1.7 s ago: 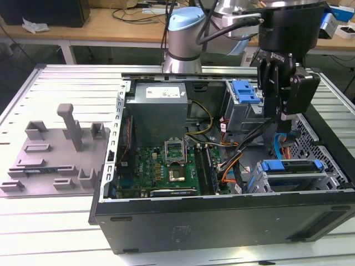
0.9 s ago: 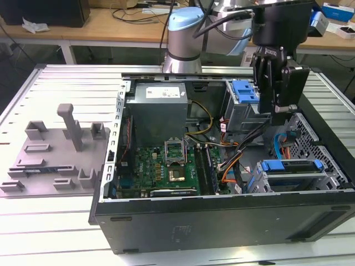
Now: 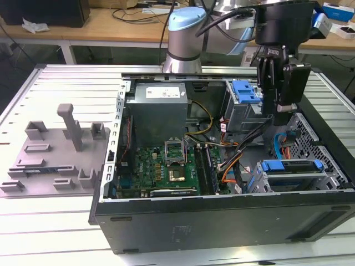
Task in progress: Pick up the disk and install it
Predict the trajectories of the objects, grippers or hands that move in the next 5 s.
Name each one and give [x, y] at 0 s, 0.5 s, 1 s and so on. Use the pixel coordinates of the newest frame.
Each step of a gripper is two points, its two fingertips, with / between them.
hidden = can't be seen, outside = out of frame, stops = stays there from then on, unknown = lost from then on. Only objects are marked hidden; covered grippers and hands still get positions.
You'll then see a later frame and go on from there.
gripper: [269, 114]/[279, 124] [276, 113]/[287, 122] [289, 113]/[301, 122] [299, 116]/[309, 122] [303, 117]/[312, 123] [301, 120]/[310, 125] [299, 122]/[308, 128] [300, 126]/[304, 129] [297, 128]/[301, 131] [295, 130]/[299, 133] [293, 131]/[297, 134]

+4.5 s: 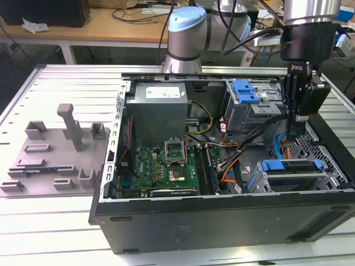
gripper: [295, 130]/[299, 133] [293, 131]/[297, 134] [293, 132]/[296, 135] [292, 132]/[296, 135] [294, 133]/[296, 135] [297, 131]/[299, 132] [298, 130]/[299, 131] [294, 130]/[296, 131] [299, 132]/[301, 133] [299, 133]/[300, 134] [299, 135]/[301, 137]

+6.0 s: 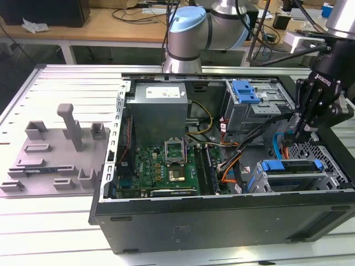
black SATA power connector with orange wires: [291, 139] [294, 140] [297, 141] [300, 143] [303, 144] [303, 144] [304, 145] [304, 146] [304, 147] stops
gripper: [301, 136]/[302, 139] [301, 138]/[303, 140] [303, 139]/[304, 141] [305, 139]/[307, 141] [310, 140]/[312, 142] [308, 140]/[311, 143] [308, 142]/[310, 145] [309, 143]/[311, 146] [308, 143]/[310, 146] stops

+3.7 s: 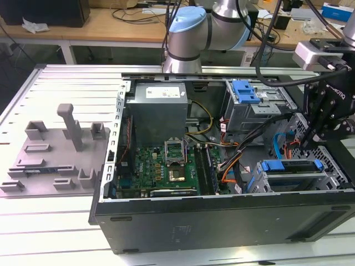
black SATA power connector with orange wires: [304, 146] [304, 147] [305, 149] [305, 150] [305, 151] [305, 153] [305, 154] [305, 155] [305, 156] stops
gripper: [308, 143]/[310, 146] [308, 143]/[310, 146] [309, 145]/[311, 148] [308, 147]/[310, 149] [309, 148]/[311, 150] [309, 150]/[311, 152] [309, 151]/[310, 153] [309, 152]/[311, 154] [309, 153]/[311, 156] stops

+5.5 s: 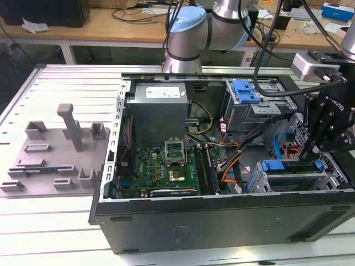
gripper: [309, 155]/[310, 158] [309, 155]/[310, 158] [308, 156]/[310, 159] [308, 157]/[309, 160] [307, 158]/[309, 160] [306, 158]/[308, 161] [304, 158]/[309, 165] [306, 152]/[313, 163] [312, 142]/[319, 153] stops

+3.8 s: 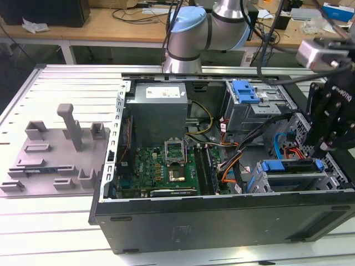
gripper: [310, 146]/[317, 157] [312, 141]/[320, 152] [312, 141]/[320, 152] [312, 141]/[319, 152] [312, 141]/[319, 152] [311, 140]/[319, 149] [301, 133]/[308, 142] [296, 130]/[304, 138] stops

